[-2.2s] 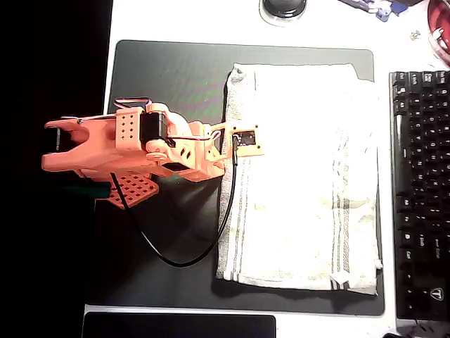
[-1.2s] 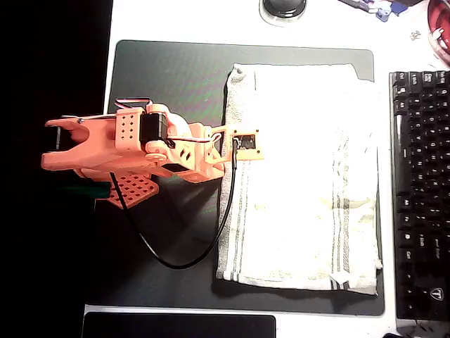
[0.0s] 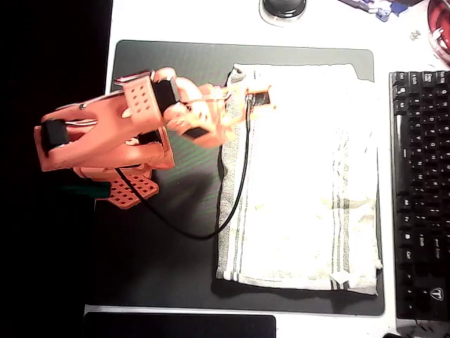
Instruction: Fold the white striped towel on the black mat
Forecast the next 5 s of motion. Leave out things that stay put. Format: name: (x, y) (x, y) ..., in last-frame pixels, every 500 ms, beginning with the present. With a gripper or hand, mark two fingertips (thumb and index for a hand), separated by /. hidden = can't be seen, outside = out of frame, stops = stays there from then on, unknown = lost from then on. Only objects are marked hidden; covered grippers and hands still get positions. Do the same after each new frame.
orange robot gripper: (229, 137)/(227, 132) (241, 100)/(239, 94) (253, 63)/(251, 57) (265, 33)/(262, 28) (270, 38)/(267, 34) (268, 48)/(264, 43) (259, 51)/(256, 45) (251, 48)/(250, 43) (256, 47)/(247, 41) (265, 48)/(247, 34) (266, 49)/(251, 25)
human hand: outside outside outside (10, 262)/(31, 216) (18, 268)/(40, 214) (32, 264)/(40, 216) (49, 258)/(44, 219) (52, 253)/(44, 217) (46, 258)/(43, 219) (32, 273)/(43, 225) (20, 279)/(44, 225)

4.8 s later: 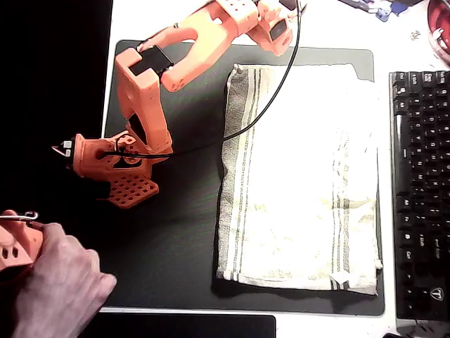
orange robot gripper: (266, 49)/(250, 27) (265, 48)/(254, 22) (270, 50)/(260, 21) (280, 56)/(271, 28) (286, 66)/(278, 37) (288, 73)/(280, 45) (289, 81)/(282, 54) (289, 83)/(285, 68) (289, 80)/(287, 75) (291, 75)/(290, 70) (297, 93)/(296, 88)
human hand: (21, 280)/(42, 227) (19, 277)/(46, 222) (29, 277)/(60, 221) (46, 280)/(80, 225) (58, 284)/(93, 229) (67, 289)/(101, 236) (70, 295)/(105, 247) (70, 292)/(104, 244) (62, 284)/(95, 233) (51, 287)/(84, 231) outside

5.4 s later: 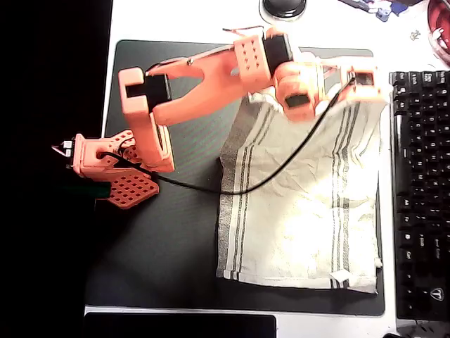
white striped towel: (303, 189) (303, 212) (302, 234) stops
orange robot gripper: (301, 108)/(301, 102) (286, 180)/(287, 175) (271, 252)/(273, 247) (265, 236)/(271, 221) (260, 227)/(268, 205) (255, 242)/(265, 220) (254, 266)/(266, 244) (259, 267)/(270, 247) (266, 259)/(273, 243) (265, 260)/(269, 252) (268, 256)/(271, 251)

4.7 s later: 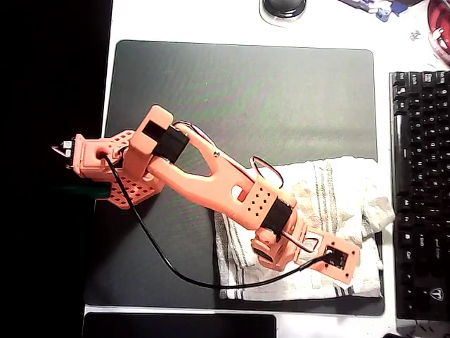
white striped towel: (302, 232) (302, 232) (306, 230) (303, 237) (300, 244) (297, 251) (297, 251) (297, 251) (296, 245) (295, 239) (295, 239)
orange robot gripper: (264, 260)/(267, 255) (271, 253)/(274, 248) (288, 240)/(290, 234) (277, 233)/(281, 223) (267, 225)/(271, 212) (256, 218)/(262, 201) (243, 218)/(247, 201) (243, 218)/(246, 208) (247, 209)/(248, 202) (250, 199)/(251, 191) (243, 188)/(244, 177)

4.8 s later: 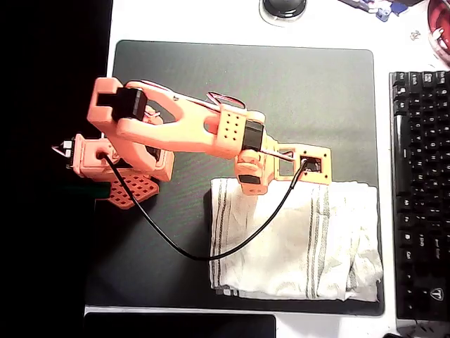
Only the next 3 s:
orange robot gripper: (250, 197)/(251, 185) (233, 173)/(234, 165) (217, 168)/(218, 161) (212, 167)/(213, 162) (215, 171)/(216, 165) stops

